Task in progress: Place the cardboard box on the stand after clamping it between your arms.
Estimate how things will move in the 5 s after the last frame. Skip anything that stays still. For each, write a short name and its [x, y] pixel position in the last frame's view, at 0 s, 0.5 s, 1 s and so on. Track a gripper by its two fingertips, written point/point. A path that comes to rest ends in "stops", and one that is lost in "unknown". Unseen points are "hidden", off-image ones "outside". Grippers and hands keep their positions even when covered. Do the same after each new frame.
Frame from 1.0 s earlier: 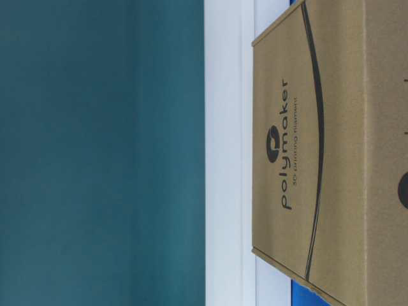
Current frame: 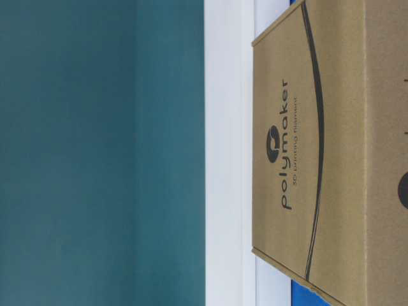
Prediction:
brown cardboard box: [346, 152] [346, 152] [346, 152] [346, 152] [346, 151] [339, 150] [272, 151] [192, 153] [190, 155] [188, 155] [185, 148]
left gripper: outside outside outside [307, 284]/[338, 305] [305, 276]/[333, 293] [295, 269]/[322, 285] [228, 269]/[249, 289] [156, 271]/[167, 293] [164, 268]/[173, 290] [170, 263]/[178, 282] [173, 246]/[182, 257]
right gripper: outside outside outside [312, 0]/[341, 0] [312, 11]/[340, 2] [307, 17]/[333, 3] [246, 13]/[268, 1] [173, 16]/[189, 5] [175, 33]/[191, 16] [179, 48]/[194, 28] [185, 59]/[200, 44]

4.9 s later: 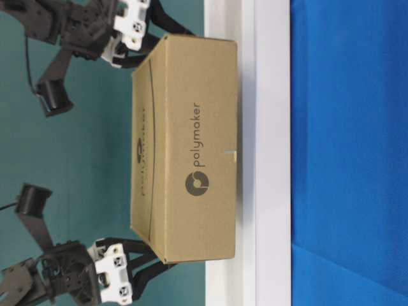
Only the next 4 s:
brown cardboard box: [185, 149] [184, 148] [191, 149] [197, 150] [202, 151] [203, 149] stops
left gripper: [172, 249]/[181, 260] [176, 239]/[185, 248] [178, 236]/[188, 245] [181, 234]/[190, 243] [184, 236]/[193, 244] [189, 244]/[196, 248] [168, 270]/[174, 273] [127, 294]/[134, 296] [93, 302]/[101, 304]
right gripper: [185, 56]/[200, 41] [186, 67]/[199, 56] [192, 68]/[205, 57] [198, 69]/[210, 57] [199, 71]/[211, 59] [207, 60]/[218, 52] [183, 37]/[192, 34] [144, 13]/[151, 13] [115, 1]/[121, 0]

